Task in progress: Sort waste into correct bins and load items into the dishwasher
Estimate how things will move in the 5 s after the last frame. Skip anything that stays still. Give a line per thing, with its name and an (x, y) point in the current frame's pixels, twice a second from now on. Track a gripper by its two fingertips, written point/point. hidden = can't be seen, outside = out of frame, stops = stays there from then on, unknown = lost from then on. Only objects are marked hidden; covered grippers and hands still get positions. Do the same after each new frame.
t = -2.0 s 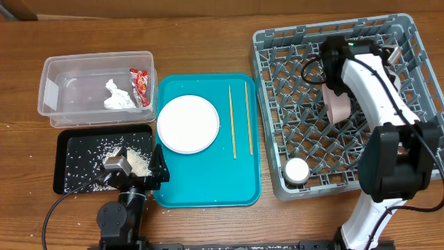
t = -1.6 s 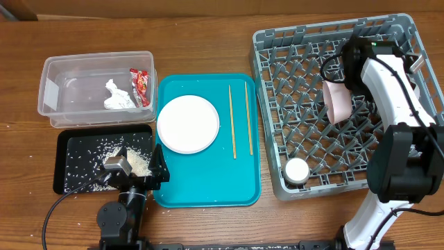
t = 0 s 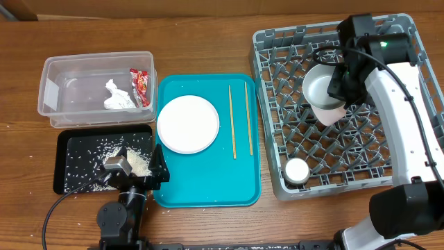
pink bowl: (330, 106) (331, 105) (312, 110) (306, 113) (306, 113) (306, 113) (306, 113) (306, 113) (306, 113) (306, 113) (310, 108)
grey-white bowl: (324, 86) (326, 74) (306, 78) (330, 68) hidden hidden (384, 94) (359, 98) (348, 100) hidden (349, 101)
robot's right gripper: (350, 98)/(350, 98) (352, 85)/(352, 85) (331, 85)/(331, 85) (382, 88)/(383, 88) (440, 107)/(441, 107) (413, 110)/(413, 110) (398, 99)/(401, 99) (351, 90)/(371, 91) (337, 67)/(359, 73) (304, 115)/(304, 115) (322, 102)/(323, 102)

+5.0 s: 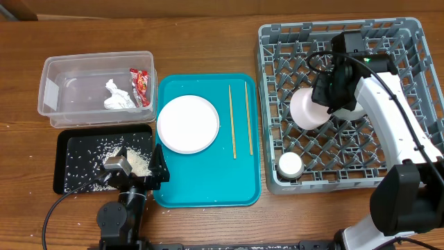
pale pink plate: (188, 124) (188, 124) (188, 124) (187, 124) (187, 124) (187, 124) (187, 124) (187, 124) (186, 127) (192, 121) (247, 63)
robot's right gripper: (322, 102)/(323, 102) (285, 111)/(286, 112) (314, 105)/(314, 106) (287, 100)/(287, 100) (275, 106)/(277, 106) (263, 144)/(264, 144) (246, 128)/(256, 127) (223, 135)/(236, 132) (206, 122)/(223, 121) (219, 131)/(219, 131) (296, 61)/(297, 61)

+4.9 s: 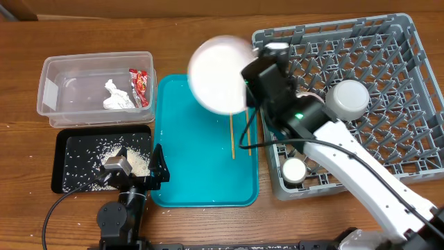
pale pink plate: (223, 75) (340, 17) (313, 35) (296, 51) (295, 55) stops
wooden chopstick: (232, 122) (232, 122) (232, 122) (232, 122) (232, 122) (231, 114) (249, 97) (274, 82) hidden hidden hidden
wooden chopstick: (248, 119) (248, 119) (248, 119) (248, 119) (248, 119) (248, 119) (248, 119) (248, 119) (248, 119) (249, 111) (256, 72)
robot's right gripper: (269, 76)/(270, 76) (369, 40)/(370, 40) (327, 51)/(327, 51) (282, 60)/(303, 57) (222, 119)/(242, 116) (232, 145)/(233, 145) (256, 84)/(256, 84) (271, 111)/(282, 107) (231, 118)/(247, 111) (242, 127)/(252, 123) (232, 123)/(233, 123)

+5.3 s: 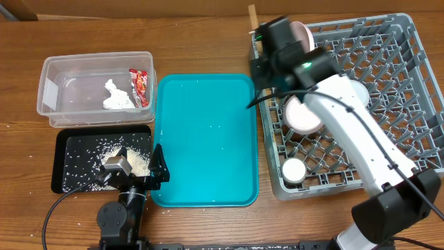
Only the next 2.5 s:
wooden chopstick: (259, 49) (275, 93) hidden hidden hidden hidden
robot's right gripper: (264, 71)/(264, 71) (271, 98)/(284, 95) (260, 108)/(302, 90) (342, 129)/(396, 118) (319, 142)/(358, 138) (318, 143)/(354, 140)

